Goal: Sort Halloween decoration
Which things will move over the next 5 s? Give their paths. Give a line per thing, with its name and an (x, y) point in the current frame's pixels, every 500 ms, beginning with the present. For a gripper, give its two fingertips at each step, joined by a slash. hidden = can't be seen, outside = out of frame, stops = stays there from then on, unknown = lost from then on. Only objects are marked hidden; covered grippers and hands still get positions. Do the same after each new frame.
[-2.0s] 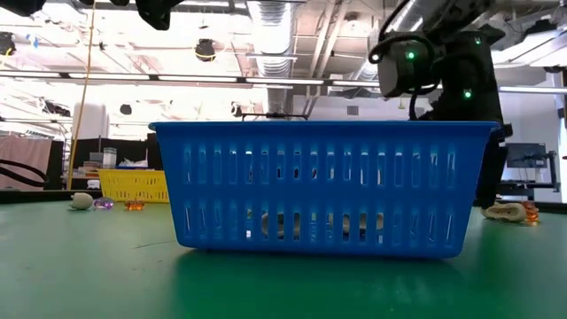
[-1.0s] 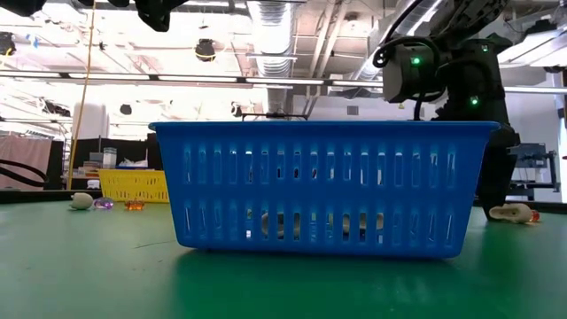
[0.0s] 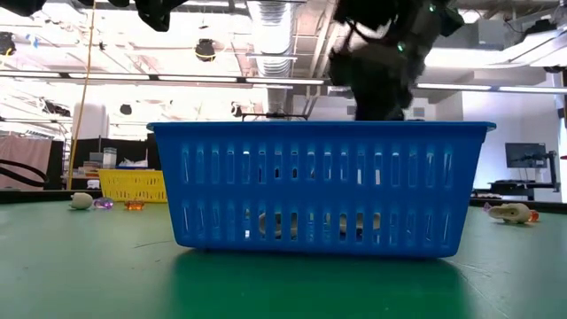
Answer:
white toy skull: hidden hidden (318, 125) (273, 222) (272, 222) stops
robot's left gripper: outside outside outside (207, 27)/(193, 11) (247, 123)/(247, 118) (295, 174)/(298, 172) (283, 186)/(281, 189) (267, 199)/(262, 200) (259, 203)/(254, 205) stops
robot's right gripper: (348, 149)/(352, 155) outside/(309, 29) (326, 58)/(316, 104) (334, 29)/(323, 59) (313, 74)/(307, 89) (349, 43)/(338, 58) (364, 30)/(350, 47) stops

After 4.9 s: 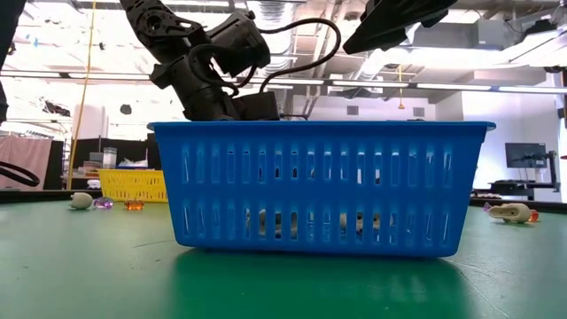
robot's left gripper: (263, 200)/(259, 203) (258, 207)/(254, 210) (259, 206)/(255, 209) (254, 231)/(250, 235) (250, 217)/(248, 219) (289, 138)/(287, 133) (452, 6)/outside outside outside (317, 69)/(314, 72) (193, 94)/(192, 92)
robot's right gripper: (361, 33)/(347, 49) (362, 35)/(348, 50) (362, 34)/(347, 49) (359, 34)/(345, 49) (355, 38)/(342, 52) (355, 38)/(343, 52) outside/(350, 19) outside outside (417, 47)/(414, 58) (381, 97)/(383, 108)

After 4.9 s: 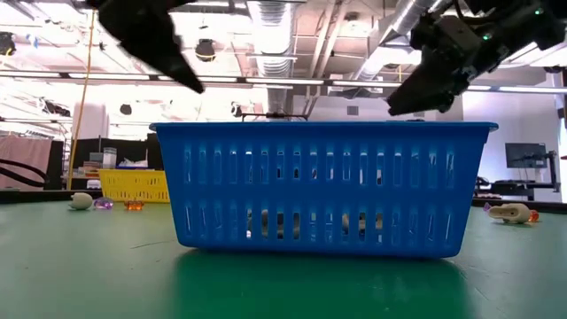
robot's left gripper: (205, 90)/(203, 88) (148, 107)/(149, 100) (139, 94)/(140, 86) (139, 96)/(139, 88) (130, 116)/(129, 112) (119, 134)/(118, 132) (119, 135)/(117, 133) (121, 131)/(121, 127) (148, 65)/(147, 53) (148, 49)/(143, 36) (144, 47)/(137, 32)
robot's right gripper: (387, 101)/(388, 111) (361, 103)/(362, 114) (311, 151)/(315, 158) (286, 189)/(296, 189) (291, 195)/(299, 195) (300, 200)/(300, 200) (299, 171)/(299, 171) (288, 159)/(289, 160) (212, 121)/(213, 121) (172, 131)/(173, 132) (172, 123)/(175, 125)

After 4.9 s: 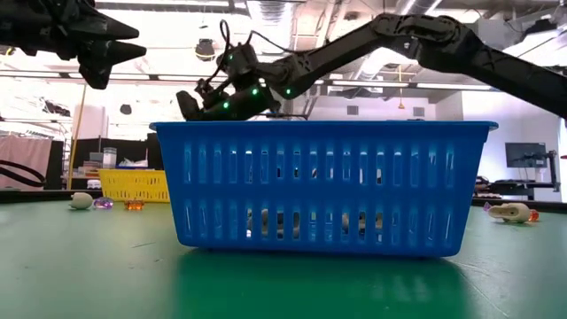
robot's left gripper: (145, 49)/(139, 35) (144, 43)/(137, 28) (147, 45)/(134, 28) (193, 127)/(187, 122) (243, 192)/(241, 198) (237, 212)/(231, 216) (237, 207)/(229, 208) (226, 214)/(217, 214) (227, 206)/(226, 206) (199, 144)/(199, 144) (152, 162)/(152, 162)
robot's right gripper: (173, 135)/(175, 136) (178, 124)/(189, 132) (245, 78)/(248, 90) (309, 76)/(309, 87) (343, 81)/(339, 94) (349, 95)/(345, 106) (360, 96)/(354, 109) (368, 95)/(361, 110) (369, 94)/(362, 109) (367, 94)/(360, 108) (354, 103)/(349, 113)

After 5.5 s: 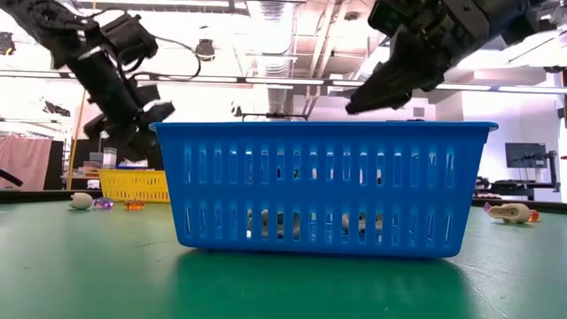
pale green toy skull: hidden hidden hidden hidden hidden hidden (86, 99) (127, 133) (195, 188) (256, 222) (307, 224)
robot's left gripper: (153, 156)/(162, 155) (148, 107)/(145, 94) (16, 131)/outside (17, 182)/outside outside outside (7, 200)/outside outside (336, 74)/(329, 59) (290, 53)/(274, 41) (228, 3)/outside
robot's right gripper: (353, 99)/(347, 109) (365, 52)/(355, 71) (371, 48)/(361, 70) (374, 61)/(364, 81) (375, 64)/(366, 84) (376, 65)/(366, 84) (399, 79)/(386, 100) (401, 80)/(387, 100) (434, 82)/(416, 103) (476, 96)/(455, 116) (453, 140)/(452, 139)

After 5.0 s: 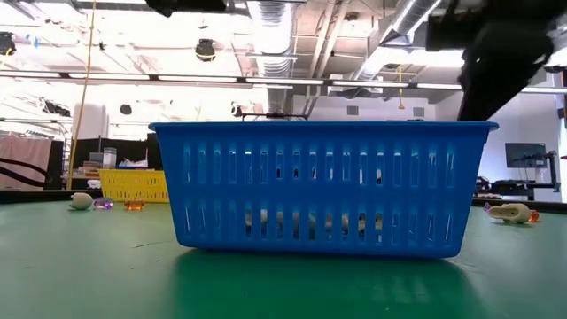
robot's left gripper: (228, 3)/outside (215, 45)/(208, 39) (208, 38)/(194, 29) (199, 38)/(183, 31) (161, 3)/outside (160, 4)/outside (160, 5)/outside (161, 1)/outside (162, 0)/outside (162, 1)/outside (162, 6)/outside
robot's right gripper: (453, 140)/(452, 139) (470, 175)/(482, 174) (501, 197)/(529, 193) (494, 213)/(522, 210) (501, 222)/(520, 221) (471, 196)/(487, 198) outside outside outside (480, 180)/(502, 178) (484, 210)/(506, 208)

